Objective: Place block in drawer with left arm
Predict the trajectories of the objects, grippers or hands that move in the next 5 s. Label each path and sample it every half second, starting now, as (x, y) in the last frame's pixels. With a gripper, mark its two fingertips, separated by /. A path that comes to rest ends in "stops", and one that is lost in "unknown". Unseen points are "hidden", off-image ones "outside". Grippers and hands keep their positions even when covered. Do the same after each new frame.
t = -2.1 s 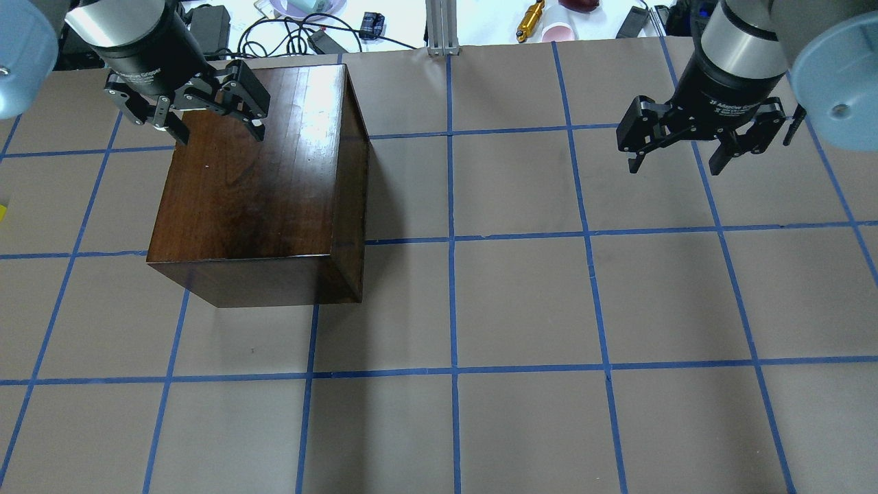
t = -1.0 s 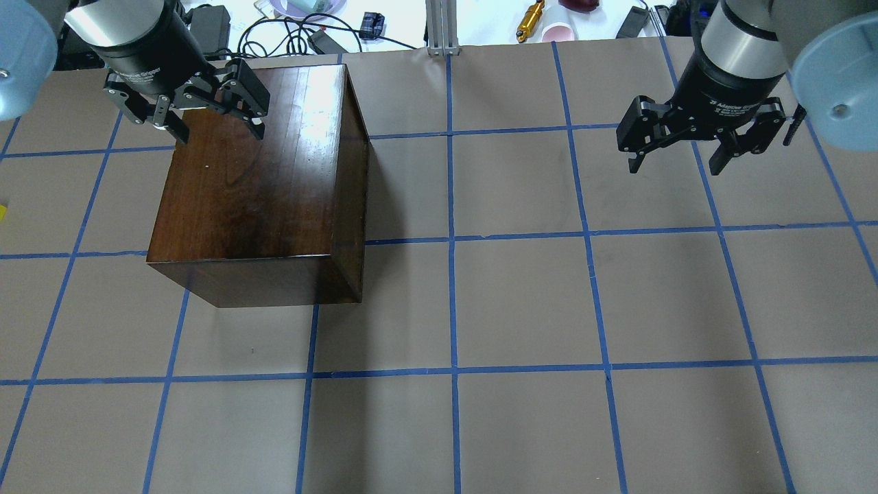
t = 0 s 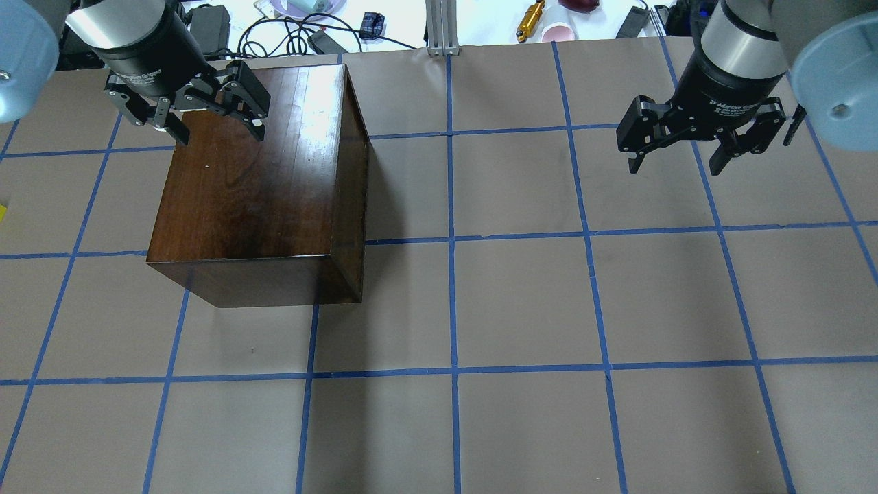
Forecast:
robot's left gripper: (187, 137)/(257, 132) (186, 136)/(256, 132) (183, 136)/(254, 131) (153, 134)/(221, 126) (97, 131)/(161, 124) (68, 135)/(125, 133) (76, 154)/(126, 152) (93, 168)/(136, 162) (125, 183)/(162, 173) (139, 191)/(174, 180) (146, 197)/(180, 185)

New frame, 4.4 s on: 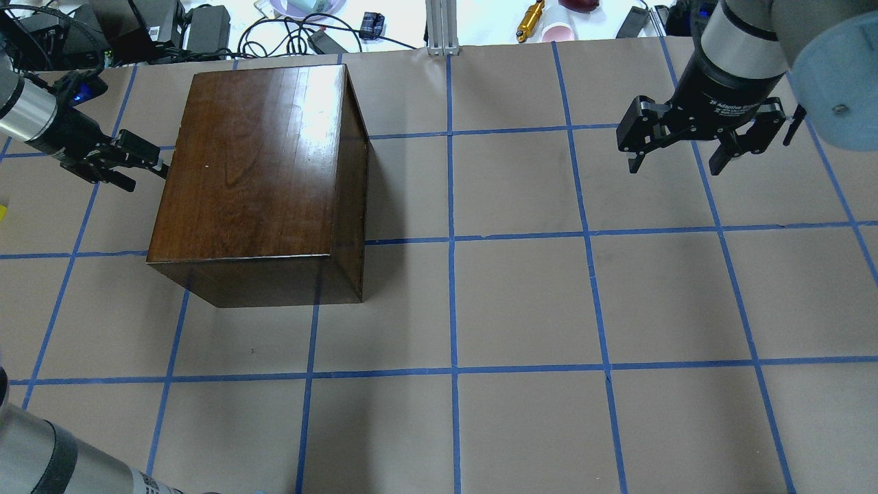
wooden drawer: hidden hidden hidden hidden (236, 180) (234, 180) (228, 181) (218, 182) (206, 183) (194, 184) (185, 185)
robot's left gripper: (137, 189)/(172, 178) (146, 197)/(180, 185) (148, 199)/(182, 188) (145, 197)/(179, 186) (142, 195)/(177, 184) (139, 194)/(174, 184) (131, 195)/(167, 186) (123, 195)/(160, 188) (103, 198)/(141, 191) (94, 201)/(131, 194) (82, 202)/(122, 196)

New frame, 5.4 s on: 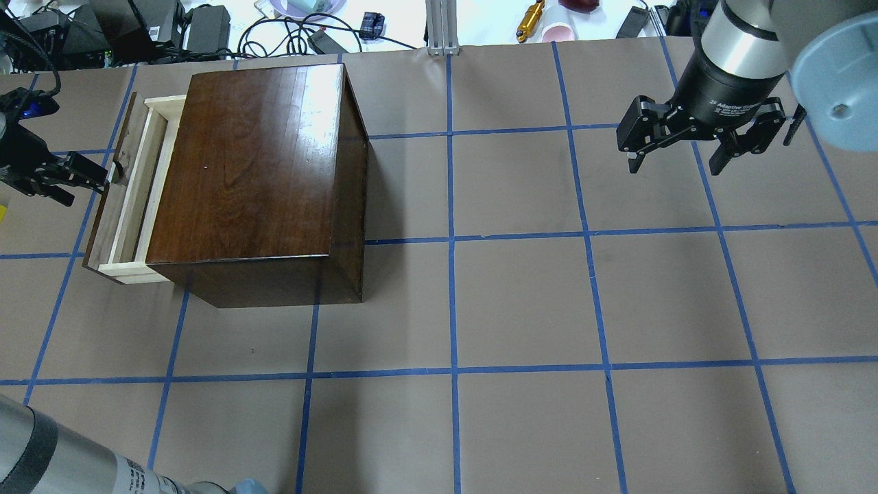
robot's left gripper: (72, 204)/(112, 198) (68, 204)/(109, 199) (62, 204)/(104, 200) (57, 199)/(99, 195) (44, 193)/(88, 189) (10, 167)/(57, 164) outside/(39, 159) outside/(11, 170) outside outside outside

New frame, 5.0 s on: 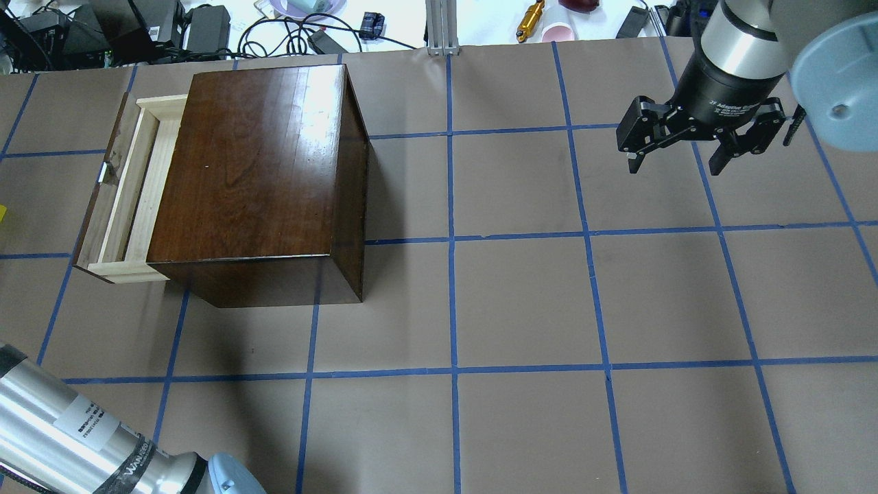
yellow block: (1, 211) (1, 211) (1, 211) (1, 211) (1, 211) hidden hidden hidden (19, 167) (74, 163) (115, 162)
robot's left gripper: outside outside outside outside outside outside outside outside outside/(11, 163) (60, 157)/(91, 157) (106, 156)/(138, 154)

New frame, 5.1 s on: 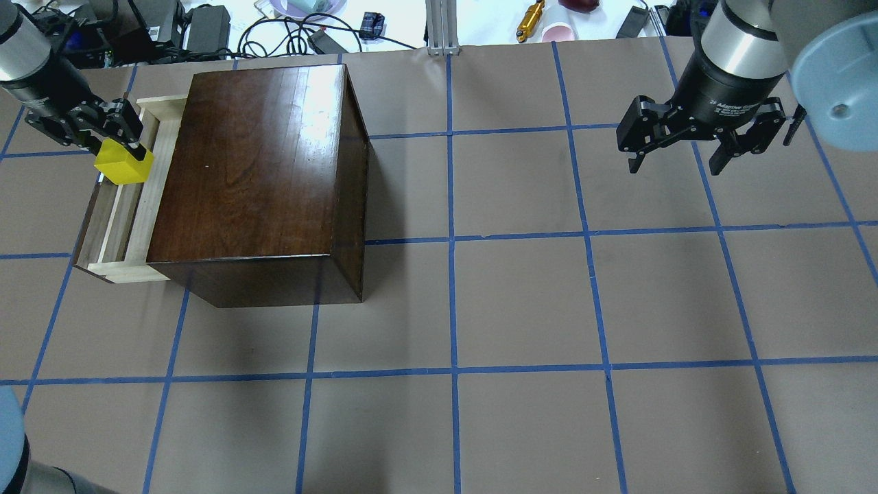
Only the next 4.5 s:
yellow block: (123, 162) (139, 172) (163, 182) stops
robot's left gripper: (110, 158)/(141, 156) (126, 169)/(156, 168) (111, 166)/(162, 163) (100, 161)/(153, 158) (67, 150)/(126, 147) (25, 147)/(95, 143) (25, 139)/(96, 136) (114, 137)/(187, 126) (184, 147)/(256, 136) (187, 147)/(259, 137)

